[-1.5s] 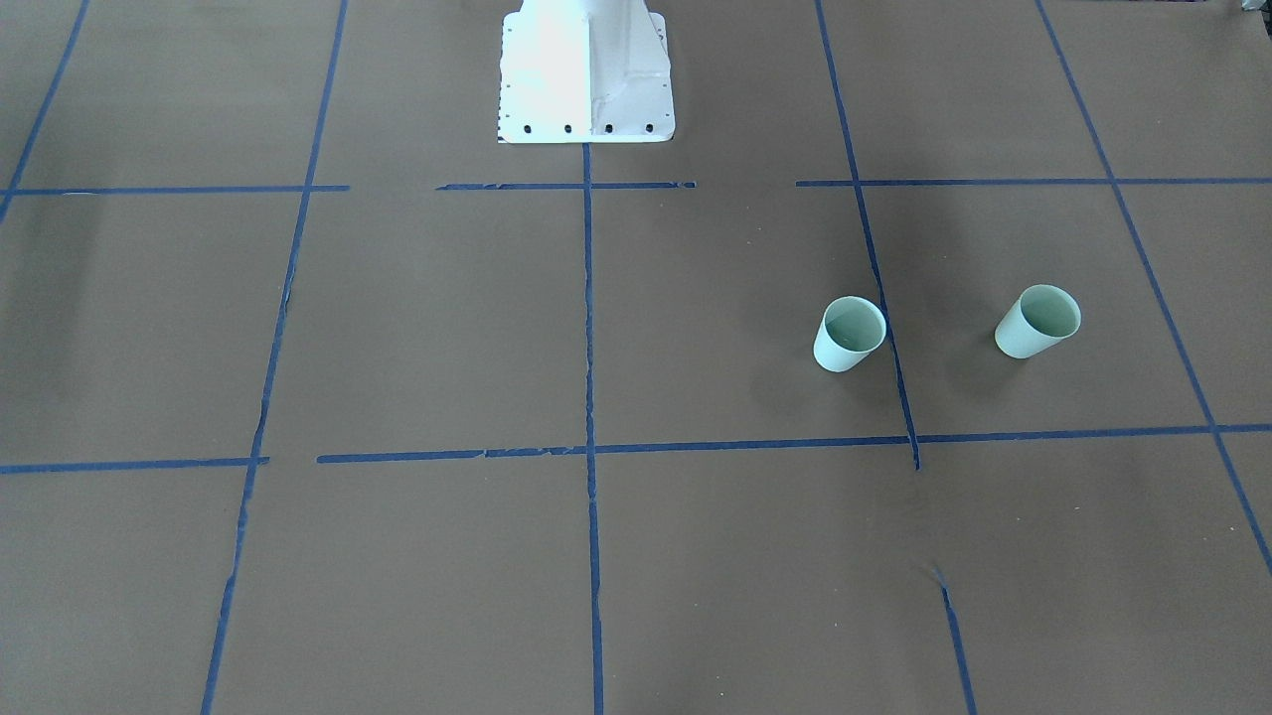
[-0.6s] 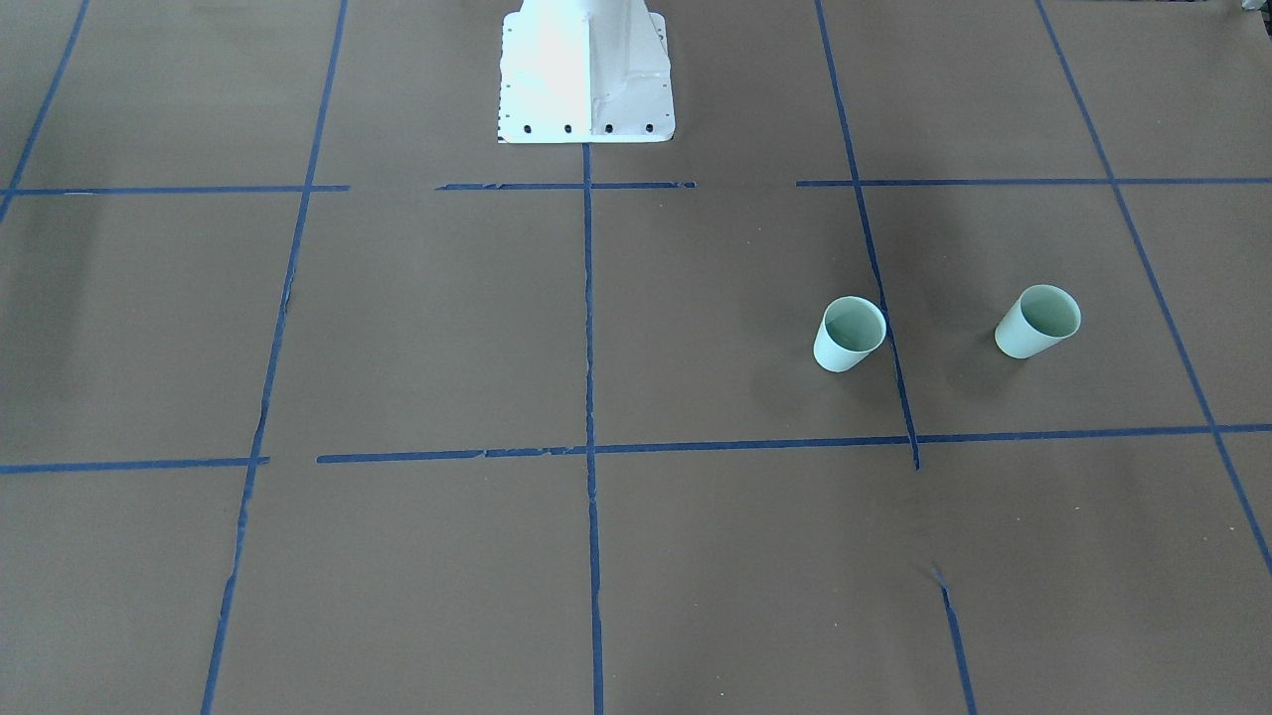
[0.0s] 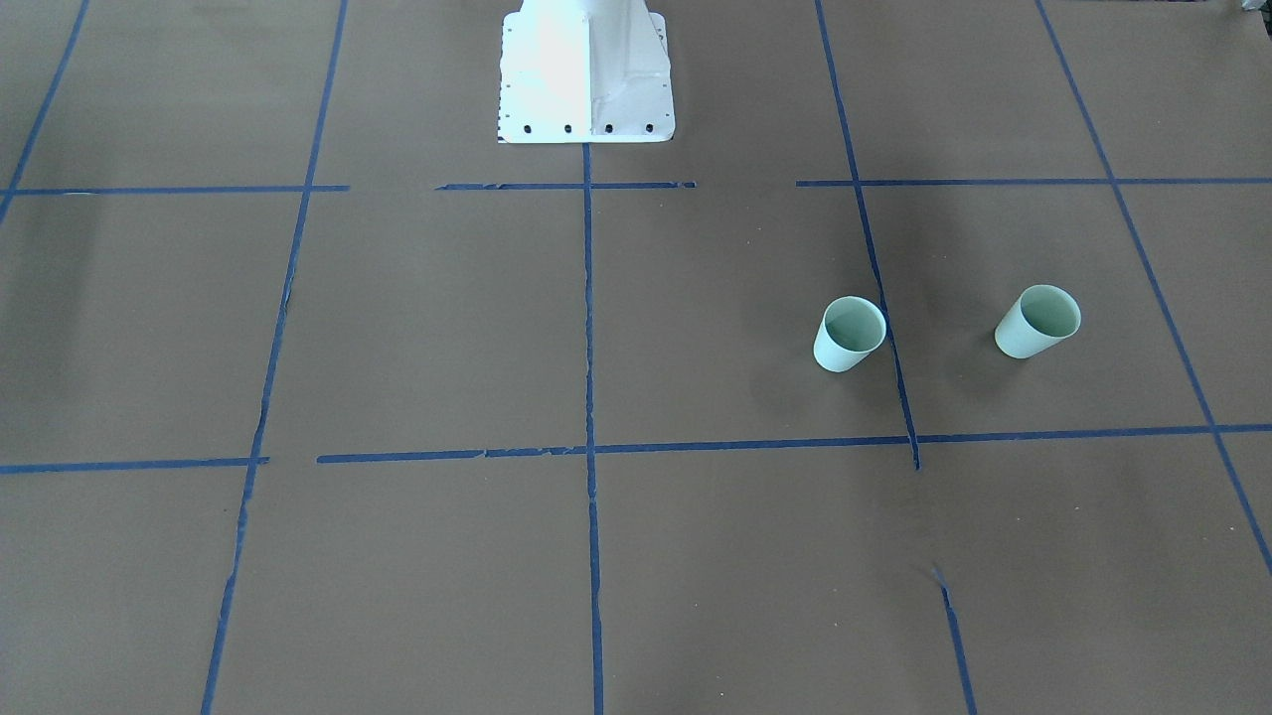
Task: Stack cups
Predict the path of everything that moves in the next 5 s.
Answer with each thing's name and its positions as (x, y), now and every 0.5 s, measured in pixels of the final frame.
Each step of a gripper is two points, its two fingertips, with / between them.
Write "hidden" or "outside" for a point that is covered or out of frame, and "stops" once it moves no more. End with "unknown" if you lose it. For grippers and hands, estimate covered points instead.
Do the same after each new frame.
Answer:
mint green cup: (1037, 322) (1037, 322) (1037, 322) (1037, 322) (1037, 322) (1037, 322) (998, 318) (958, 315) (901, 309) (862, 304) (870, 305)
robot's left gripper: outside outside (1211, 307)/(1142, 305) (1144, 311)/(1076, 314) (1122, 312)/(1059, 314) (1097, 317)/(1053, 316) (1055, 309)/(1051, 309) (1010, 295)/(1008, 295) (901, 299)/(899, 299) stops

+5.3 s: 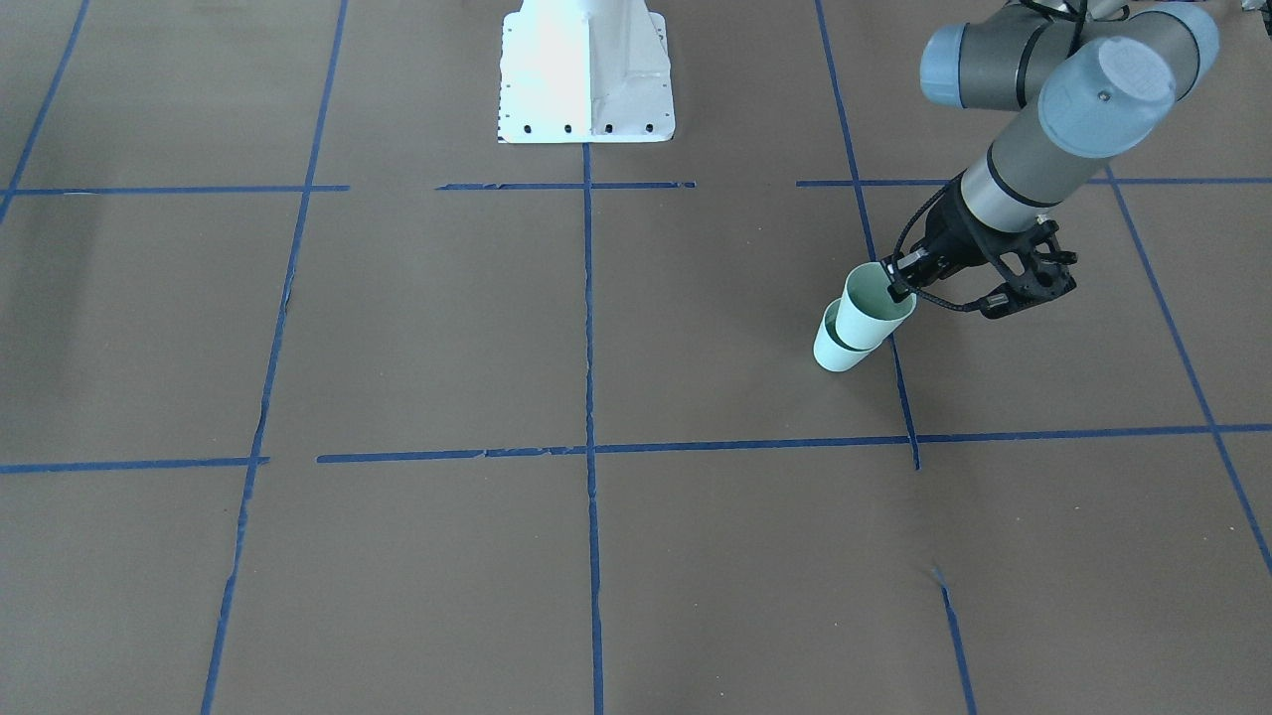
mint green cup: (874, 306) (876, 311) (865, 318) (853, 325) stops
robot's left gripper: (896, 296)/(894, 296) (897, 300)/(895, 301) (901, 298)/(887, 302) (932, 284)/(869, 301) (1099, 300)/(1026, 302) outside/(1263, 277) outside outside outside outside outside

